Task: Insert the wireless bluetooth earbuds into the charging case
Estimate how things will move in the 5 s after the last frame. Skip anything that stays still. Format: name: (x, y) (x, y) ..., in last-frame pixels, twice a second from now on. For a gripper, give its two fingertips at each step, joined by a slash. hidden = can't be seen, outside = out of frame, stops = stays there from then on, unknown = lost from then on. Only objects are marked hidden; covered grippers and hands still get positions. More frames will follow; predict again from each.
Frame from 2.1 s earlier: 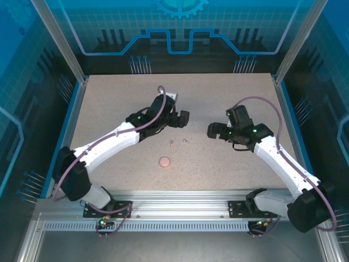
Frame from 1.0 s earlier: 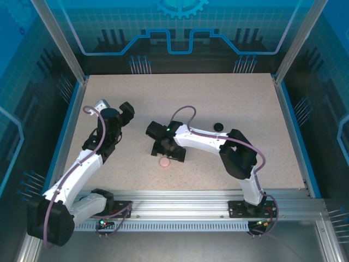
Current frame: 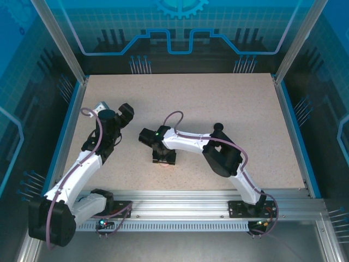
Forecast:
round pink charging case: (165, 162) (179, 146) (188, 130) (185, 121) (182, 118) (180, 119) (179, 118) (178, 117) (177, 116) (176, 118) (176, 120)
robot's left gripper: (113, 119)/(127, 107) (120, 121)/(131, 109) (150, 122)/(162, 115) (169, 127)/(179, 125) (174, 122)/(181, 120) (177, 119)/(181, 118) (179, 118)/(181, 118) (179, 119)/(181, 118) (170, 116)/(172, 116) (175, 120)/(176, 120) (175, 121)/(176, 121)
robot's right gripper: (161, 162)/(170, 163) (169, 157)/(177, 158) (186, 125)/(192, 130) (182, 115)/(187, 122) (179, 115)/(184, 121) (177, 114)/(182, 121) (177, 114)/(182, 120) (175, 109)/(184, 121) (189, 111)/(201, 116) (179, 120)/(190, 118) (185, 117)/(194, 117)

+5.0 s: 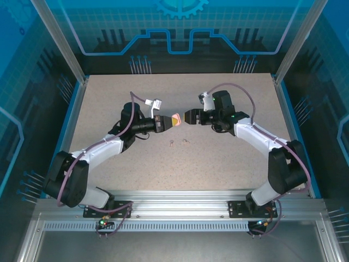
round pink charging case: (176, 120) (176, 119) (176, 118) (177, 120) (178, 120) (182, 117) (190, 119) (186, 121) (185, 122) (181, 120) (176, 118)
robot's left gripper: (175, 121)/(176, 121) (175, 120)/(176, 120) (176, 120)/(177, 120) (177, 122)/(178, 122) (177, 122)/(179, 122) (172, 118)/(181, 120) (174, 111)/(183, 117) (179, 121)/(184, 124) (183, 123)/(185, 125) stops
robot's right gripper: (184, 117)/(194, 117) (187, 119)/(196, 119) (181, 122)/(187, 121) (181, 121)/(186, 121) (181, 121)/(181, 121) (186, 118)/(186, 118) (195, 118)/(195, 118) (191, 119)/(191, 119) (188, 120)/(188, 120) (188, 120)/(188, 120) (188, 120)/(192, 116)

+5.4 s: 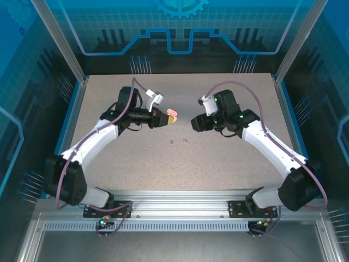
round pink charging case: (171, 116) (163, 107) (154, 97) (150, 94) (150, 94) (150, 94) (153, 96) (171, 105) (175, 104) (179, 103) (183, 102)
pink earbud: (186, 141) (186, 141) hidden hidden hidden hidden hidden hidden hidden hidden (185, 100)
robot's left gripper: (171, 118)/(172, 119) (157, 109)/(160, 111) (154, 99)/(158, 101) (151, 97)/(154, 99) (151, 97)/(154, 99) (151, 97)/(154, 99) (153, 98)/(156, 101) (171, 107)/(174, 110) (182, 104)/(185, 108) stops
robot's right gripper: (193, 123)/(201, 119) (186, 137)/(194, 133) (183, 140)/(189, 136) (183, 141)/(188, 137) (183, 142)/(187, 139) (184, 141)/(185, 140) (185, 123)/(186, 123) (196, 84)/(198, 84) (192, 90)/(194, 89) (190, 96)/(192, 95) (188, 98)/(190, 97)

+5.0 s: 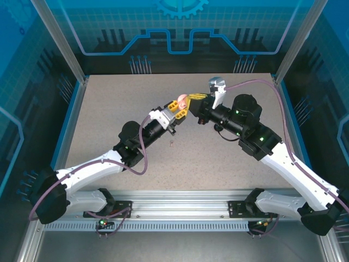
round pink charging case: (183, 102) (184, 102) (183, 102) (182, 101) (182, 102) (175, 104) (155, 94) (151, 92) (149, 91) stops
pink earbud: (185, 100) (183, 102) (182, 102) (181, 101) hidden (174, 104) (153, 97) (149, 94) (148, 94) stops
robot's left gripper: (183, 103)/(187, 107) (184, 103)/(187, 107) (184, 104)/(187, 107) (182, 103)/(185, 106) (182, 104)/(185, 107) (175, 105)/(179, 108) (155, 96)/(159, 99) (151, 94)/(155, 96) (148, 92)/(152, 95) stops
robot's right gripper: (188, 98)/(190, 97) (187, 99)/(188, 99) (186, 100)/(187, 100) (182, 100)/(186, 98) (180, 96)/(192, 93) (199, 91)/(213, 91) (182, 129)/(193, 130) (170, 136)/(179, 136) (170, 143)/(177, 143) (170, 143)/(177, 143) (170, 143)/(174, 142)

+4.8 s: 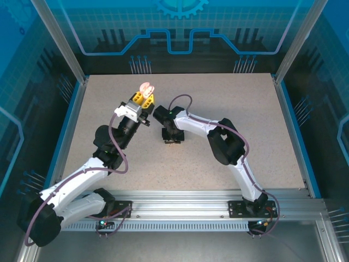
round pink charging case: (147, 90) (147, 90) (148, 90) (149, 89) (149, 89) (149, 89) (149, 89) (149, 89) (149, 89) (149, 90) (156, 93)
pink earbud: (146, 92) (147, 92) (147, 92) (148, 92) (149, 92) (149, 92) (149, 92) (149, 92) (149, 92) (149, 93) (155, 96)
robot's left gripper: (147, 92)/(151, 94) (148, 91)/(152, 94) (148, 92)/(153, 94) (149, 91)/(153, 94) (150, 91)/(154, 94) (150, 91)/(154, 94) (149, 91)/(154, 94) (149, 91)/(154, 94) (150, 91)/(154, 94) (150, 92)/(154, 94) (154, 94)/(158, 97)
robot's right gripper: (170, 143)/(174, 143) (170, 143)/(174, 142) (169, 143)/(175, 142) (172, 146)/(178, 145) (165, 138)/(172, 137) (168, 142)/(174, 141) (168, 143)/(173, 141) (170, 143)/(175, 142) (170, 143)/(173, 142) (175, 144)/(177, 143) (186, 122)/(189, 122)

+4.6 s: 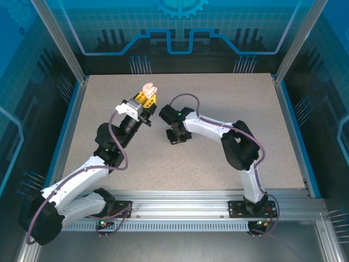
round pink charging case: (149, 90) (157, 94) (171, 100) (172, 102) (172, 102) (172, 102) (172, 102) (172, 102) (171, 102) (170, 102) (173, 103)
pink earbud: (149, 93) (156, 97) (169, 103) (171, 104) (171, 104) hidden hidden hidden hidden hidden (172, 105)
pink earbud: (179, 142) hidden hidden hidden (176, 100) (170, 101) (168, 102) (168, 102) hidden hidden (175, 103)
robot's left gripper: (150, 92)/(154, 94) (158, 96)/(162, 99) (171, 102)/(174, 106) (172, 103)/(175, 107) (172, 103)/(175, 107) (172, 103)/(175, 107) (172, 103)/(176, 107) (172, 103)/(175, 107) (172, 104)/(175, 107) (171, 103)/(174, 106) (173, 105)/(176, 109)
robot's right gripper: (176, 141)/(178, 141) (191, 115)/(194, 115) (202, 85)/(205, 85) (187, 91)/(190, 90) (177, 96)/(180, 94) (171, 100)/(173, 98) (170, 100)/(173, 98) (170, 101)/(172, 99) (167, 103)/(172, 99) (166, 98)/(177, 90) (187, 89)/(201, 87)

